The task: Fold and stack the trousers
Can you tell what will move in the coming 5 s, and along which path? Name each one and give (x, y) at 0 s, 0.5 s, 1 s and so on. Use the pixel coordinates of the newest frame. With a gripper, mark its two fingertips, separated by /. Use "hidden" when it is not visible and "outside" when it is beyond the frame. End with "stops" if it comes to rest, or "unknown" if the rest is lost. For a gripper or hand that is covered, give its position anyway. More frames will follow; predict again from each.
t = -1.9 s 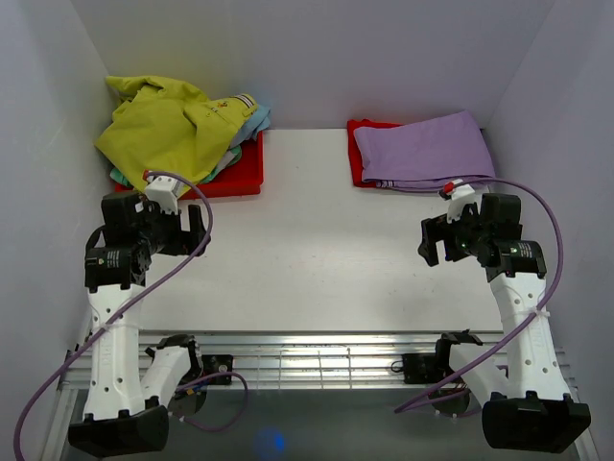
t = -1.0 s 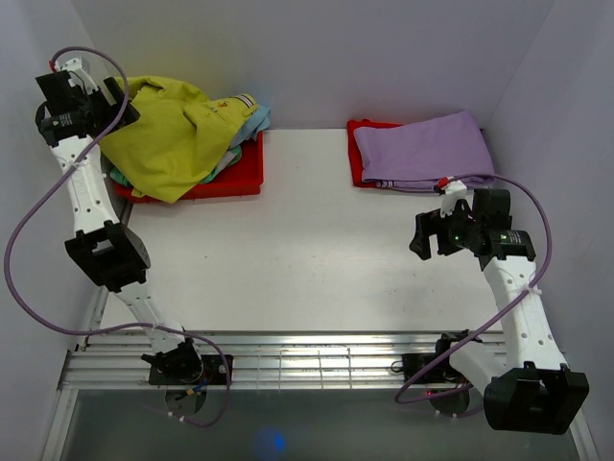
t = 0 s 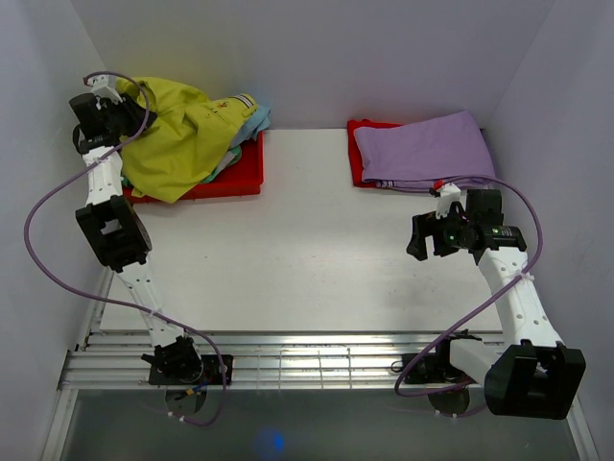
yellow trousers: (178, 135) (200, 160) (248, 220) (270, 244) (274, 244) (269, 240) (273, 241) (305, 248) (309, 243) (317, 230) (328, 223)
robot's left gripper: (151, 116)/(156, 115) (145, 64)/(145, 64) (184, 71)/(184, 71) (268, 206)/(268, 206) (263, 189)/(273, 185) (167, 188)/(187, 182) (153, 235)/(175, 238) (199, 251)/(209, 272) (254, 275)/(257, 303) (280, 265)/(290, 292) (305, 265)/(321, 287)
robot's right gripper: (408, 249)/(434, 241) (410, 245)/(436, 236) (402, 233)/(426, 221) (395, 245)/(416, 232) (387, 286)/(400, 259) (354, 301)/(355, 271) (361, 274)/(361, 274) (412, 262)/(412, 262) (404, 233)/(404, 233) (399, 176)/(400, 176) (414, 162)/(414, 162)

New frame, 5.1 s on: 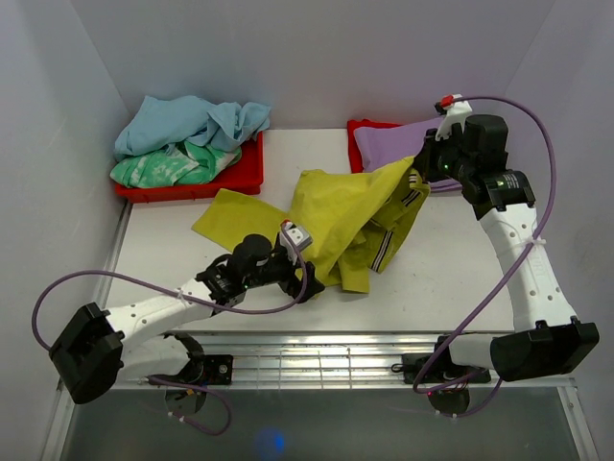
yellow trousers: (330, 222) (332, 224) (335, 232) (330, 244) (326, 239) (323, 238) (323, 237) (323, 234) (323, 234) (322, 244) (323, 270)
robot's left gripper: (307, 266)/(324, 287) (293, 252)/(303, 259) (255, 211)/(255, 211) (292, 185)/(292, 185) (299, 154)/(319, 170) (344, 255)/(348, 288) (349, 280)/(348, 308) (332, 241)/(332, 241) (241, 215)/(241, 215) (246, 257)/(246, 257) (278, 303)/(278, 303)
robot's right gripper: (415, 160)/(415, 160) (418, 165)/(419, 165) (428, 185)/(428, 185) (423, 217)/(424, 217) (423, 232)/(423, 232) (424, 227)/(424, 227) (423, 226)/(423, 226) (424, 226)/(424, 226) (417, 241)/(417, 241) (396, 260)/(396, 260) (432, 251)/(432, 251)

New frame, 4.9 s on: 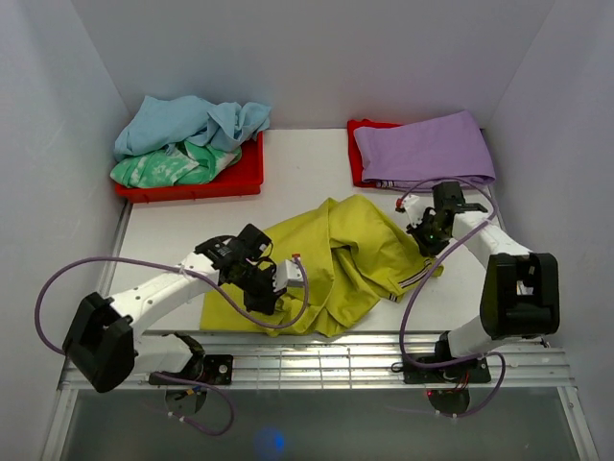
yellow trousers: (321, 271) (335, 262) (323, 253) (322, 255) (324, 262) (324, 265) (324, 265) (324, 265) (324, 265) (324, 264) (322, 253)
robot's left gripper: (273, 312)/(273, 312) (219, 203)/(219, 203) (98, 192)/(98, 192) (102, 196)/(102, 196) (98, 202)/(125, 202) (247, 233)/(256, 258) (272, 304)/(271, 330) (273, 298)/(273, 325) (277, 300)/(277, 326) (274, 308)/(274, 308) (203, 275)/(203, 275)
robot's right gripper: (424, 253)/(424, 253) (467, 233)/(467, 233) (474, 227)/(474, 227) (472, 222)/(472, 222) (450, 196)/(472, 179) (488, 246)/(515, 238) (456, 284)/(477, 284) (443, 279)/(460, 282) (449, 277)/(449, 277) (462, 272)/(462, 272) (508, 260)/(508, 260)

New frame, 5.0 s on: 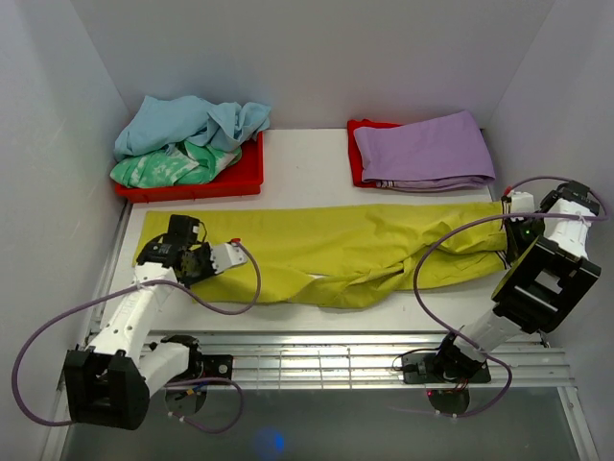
robot's left gripper: (197, 275)/(197, 275) (147, 282)/(147, 282) (139, 292)/(139, 292) (135, 300)/(135, 300) (125, 252)/(141, 272) (149, 292)/(159, 315) (157, 312)/(158, 313) (143, 290)/(148, 299) (148, 303)/(158, 323) (154, 314)/(154, 314) (130, 295)/(130, 295)
robot's right gripper: (509, 261)/(509, 261) (513, 273)/(513, 273) (516, 288)/(516, 288) (515, 301)/(515, 301) (519, 291)/(519, 291) (521, 284)/(521, 284) (522, 282)/(522, 281) (521, 278)/(521, 278) (521, 278)/(521, 278) (523, 274)/(523, 274) (519, 277)/(519, 277)

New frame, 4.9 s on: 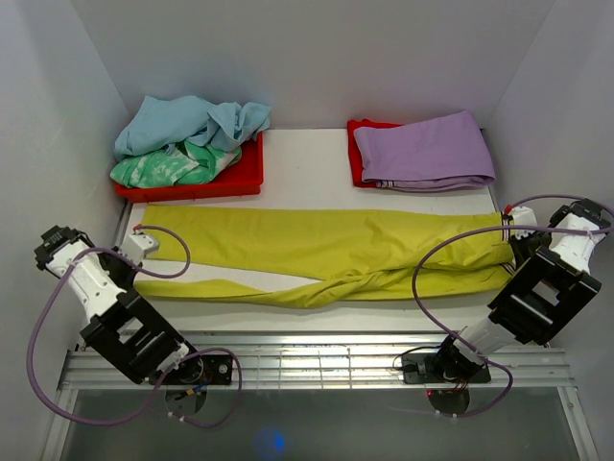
robot's left gripper: (131, 291)/(131, 291) (138, 293)/(138, 293) (158, 242)/(173, 241) (115, 239)/(142, 246) (142, 263)/(157, 283) (211, 280)/(213, 310) (214, 274)/(214, 290) (210, 272)/(210, 272) (215, 251)/(215, 251) (195, 227)/(203, 229) (166, 257)/(183, 280)

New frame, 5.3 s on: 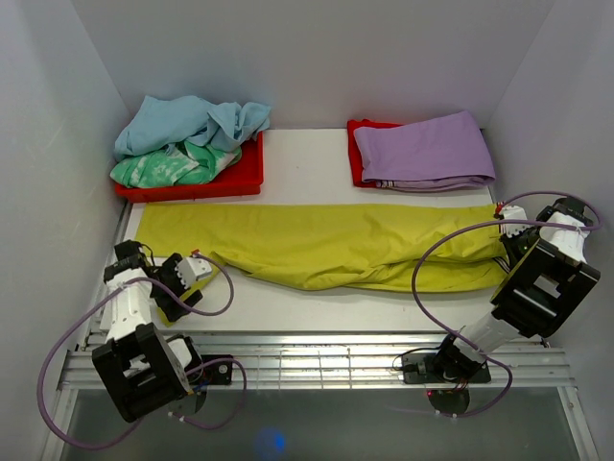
robot's left gripper: (177, 285)/(190, 310) (176, 285)/(176, 285) (154, 272)/(154, 272) (145, 258)/(158, 266) (136, 281)/(153, 302) (153, 296)/(159, 307) (132, 268)/(132, 268) (166, 242)/(172, 240) (142, 234)/(161, 244) (162, 263)/(176, 282) (166, 267)/(166, 267)

